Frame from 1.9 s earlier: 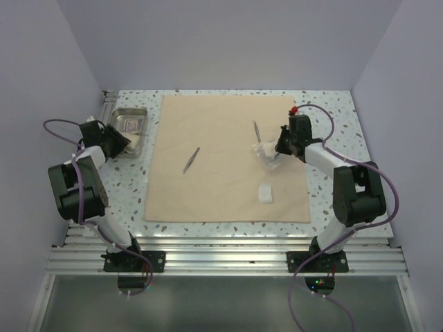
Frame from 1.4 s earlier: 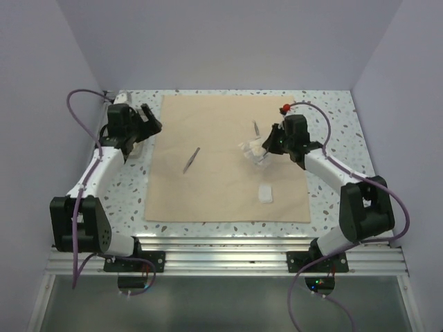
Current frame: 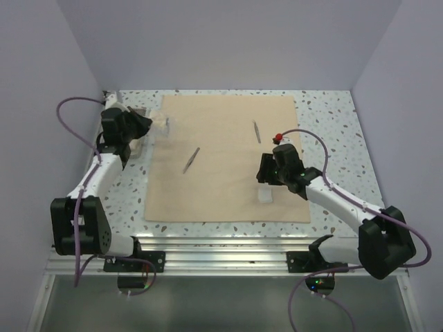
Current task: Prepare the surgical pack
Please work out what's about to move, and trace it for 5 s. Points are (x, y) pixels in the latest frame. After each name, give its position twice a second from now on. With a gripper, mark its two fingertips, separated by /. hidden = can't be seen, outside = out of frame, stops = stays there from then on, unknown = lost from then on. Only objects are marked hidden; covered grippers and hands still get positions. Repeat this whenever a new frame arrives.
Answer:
clear pouch with cream contents: (159, 122) (117, 135) (119, 137) (121, 139) (122, 139) (121, 139) (121, 138) (122, 134) stops
white gauze pad: (265, 193) (265, 193) (264, 190) (263, 187) (253, 181) (240, 173) (230, 167) (231, 166) (230, 162) (229, 163) (226, 161)
robot's left gripper: (151, 121)/(151, 121) (106, 134)/(106, 134) (112, 140)/(112, 140) (112, 147)/(119, 138) (125, 133)/(141, 123) (210, 156)/(221, 154) (224, 156)/(230, 155) (220, 155)/(228, 155) (225, 160)/(233, 161) (229, 160)/(231, 160) (229, 160)/(230, 160)
robot's right gripper: (258, 176)/(270, 177) (265, 187)/(276, 188) (270, 193)/(271, 193) (268, 185)/(268, 185) (256, 176)/(256, 176) (236, 162)/(236, 162) (235, 162)/(235, 162) (236, 164)/(236, 164) (234, 159)/(234, 159) stops

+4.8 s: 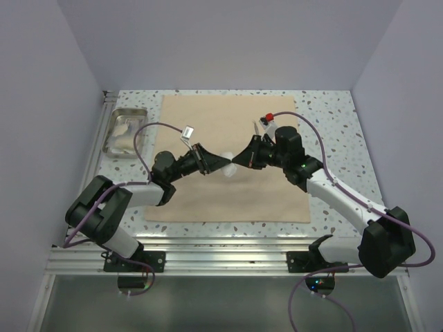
white gauze pad: (229, 164) (220, 154) (184, 138) (134, 122) (129, 124) hidden (129, 124) stops
long steel tweezers: hidden hidden (192, 160) (192, 160) (192, 160) (192, 160) (192, 160) (192, 160) (192, 160) (192, 160) (183, 155)
robot's left gripper: (229, 160)/(230, 160) (228, 158)/(228, 158) (170, 126)/(170, 126) (134, 116)/(134, 116) (119, 124)/(130, 111) (123, 122)/(142, 112) (179, 137)/(200, 139) (177, 144)/(197, 148) (182, 152)/(200, 155) (187, 160)/(198, 162) (189, 159)/(191, 160)
robot's right gripper: (233, 160)/(233, 160) (233, 159)/(234, 160) (236, 155)/(245, 155) (236, 156)/(246, 156) (234, 158)/(244, 158) (242, 144)/(256, 143) (254, 134)/(267, 134) (253, 134)/(262, 133) (257, 134)/(258, 134) (258, 138)/(259, 138) (257, 129)/(258, 129)

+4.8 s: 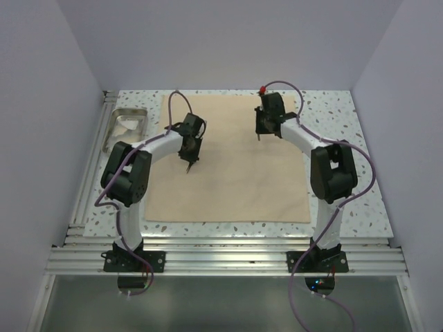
long steel tweezers: (192, 160) (163, 141) (136, 109) hidden hidden hidden (124, 129) stops
short steel tweezers: (258, 129) (255, 129) (253, 129) (252, 129) (249, 128) (219, 136) (206, 138) (205, 140) (204, 142) (199, 137) (196, 133)
robot's left gripper: (191, 161)/(193, 161) (159, 141)/(161, 140) (133, 116)/(135, 116) (123, 124)/(126, 124) (112, 129)/(132, 129) (156, 121)/(175, 116) (188, 135)/(200, 130) (198, 132)/(205, 129) (202, 133)/(208, 131) (206, 132)/(206, 132) (178, 113)/(178, 113)
robot's right gripper: (258, 130)/(259, 130) (255, 130)/(256, 130) (254, 130)/(255, 130) (253, 129)/(254, 129) (250, 129)/(251, 129) (219, 138)/(219, 138) (206, 140)/(207, 140) (203, 142)/(204, 142) (204, 143)/(204, 143) (204, 144)/(206, 144) (214, 141)/(223, 141)

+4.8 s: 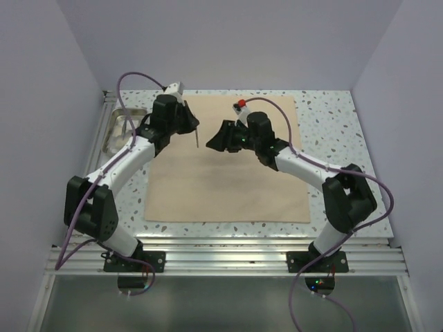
steel tray: (126, 133) (126, 133) (126, 133) (126, 133) (126, 133) (126, 133) (126, 133) (125, 132) (125, 138) (140, 140) (156, 149)
short steel tweezers: (196, 133) hidden hidden hidden hidden (132, 129) (132, 129) (131, 129) hidden hidden hidden
packet of cream gloves: (125, 142) (125, 142) (125, 142) (125, 142) (125, 142) (125, 142) (125, 142) (125, 142) (128, 148) (141, 151) (157, 159)
robot's left gripper: (196, 122)/(197, 122) (133, 125)/(133, 125) (130, 124)/(131, 124) (129, 120)/(135, 121) (140, 120)/(147, 120) (142, 129)/(146, 129) (145, 131)/(146, 131) (143, 131)/(144, 131) (143, 138)/(143, 138) (164, 142)/(164, 142) (176, 149)/(177, 149)
robot's right gripper: (207, 144)/(215, 144) (227, 136)/(236, 136) (232, 138)/(240, 139) stops

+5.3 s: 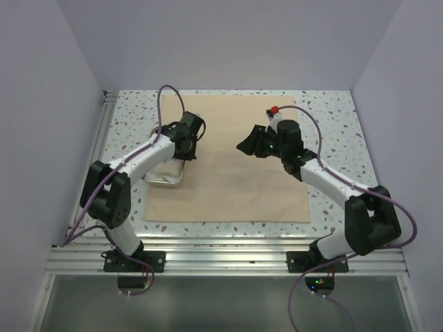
steel tray: (166, 156) (192, 171) (195, 172) (195, 172) (195, 172) (198, 175) (200, 177) (197, 173) (197, 168) stops
clear pouch with cream contents: hidden hidden hidden (188, 167) (188, 167) (189, 173) (188, 180) (185, 178) (187, 173) stops
white gauze pad: hidden hidden hidden (203, 162) (202, 162) (201, 163) (197, 164) (192, 161) (193, 156) stops
short steel tweezers: hidden (201, 167) (204, 167) (204, 167) (203, 168) (203, 168) (200, 166) (195, 162) (195, 159) stops
packet of cream gloves: (167, 167) (193, 183) (197, 185) (197, 185) (197, 185) (203, 187) (209, 185) (208, 180) (210, 174) stops
robot's left gripper: (186, 158)/(187, 158) (211, 175)/(212, 175) (204, 163)/(227, 167) (169, 148)/(194, 147) (149, 159)/(173, 155) (150, 159)/(175, 155) (152, 164)/(176, 161) (150, 164)/(174, 160) (147, 164)/(172, 159) (130, 158)/(154, 148) (144, 161)/(166, 151)
robot's right gripper: (238, 146)/(245, 147) (247, 157)/(254, 158) (252, 171)/(261, 172) (220, 175)/(233, 175) (212, 171)/(220, 171) (215, 169)/(216, 169) (210, 162)/(211, 162) (204, 158)/(204, 158) (205, 153)/(215, 147) (179, 177)/(187, 167) (241, 177)/(258, 177)

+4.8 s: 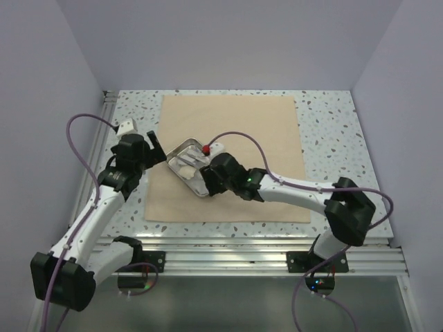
steel tray: (198, 167) (198, 167) (199, 167) (208, 166) (214, 166) (215, 168) (219, 175) (221, 171) stops
clear pouch with cream contents: (188, 172) (188, 172) (189, 172) (200, 172) (207, 173) (208, 175) (215, 184) (217, 180) stops
white gauze pad: (194, 155) (194, 155) (195, 155) (202, 155) (207, 156) (207, 157) (208, 167) (209, 164) stops
long steel tweezers: (187, 162) (187, 162) (188, 162) (197, 163) (204, 164) (205, 166) (211, 176) (214, 173) stops
short steel tweezers: (196, 158) (196, 158) (197, 158) (205, 158) (211, 158) (212, 160) (214, 169) (214, 166) stops
packet of cream gloves: (210, 173) (210, 173) (212, 173) (222, 170) (229, 168) (230, 169) (234, 173) (236, 169) stops
robot's left gripper: (137, 159)/(161, 150) (146, 153)/(166, 143) (133, 144)/(153, 133) (141, 133)/(161, 125) (150, 126)/(166, 119) (159, 123)/(159, 123) (142, 147)/(142, 147) (131, 148)/(148, 136) (143, 150)/(162, 138) (153, 158)/(171, 148) (153, 162)/(172, 153)
robot's right gripper: (206, 185)/(218, 177) (267, 188)/(289, 198) (274, 198)/(287, 206) (293, 185)/(294, 185) (302, 171)/(302, 172) (303, 171)/(303, 171) (303, 159)/(303, 159) (303, 144)/(319, 152) (242, 161)/(259, 156) (220, 235)/(230, 219) (214, 244)/(222, 228)

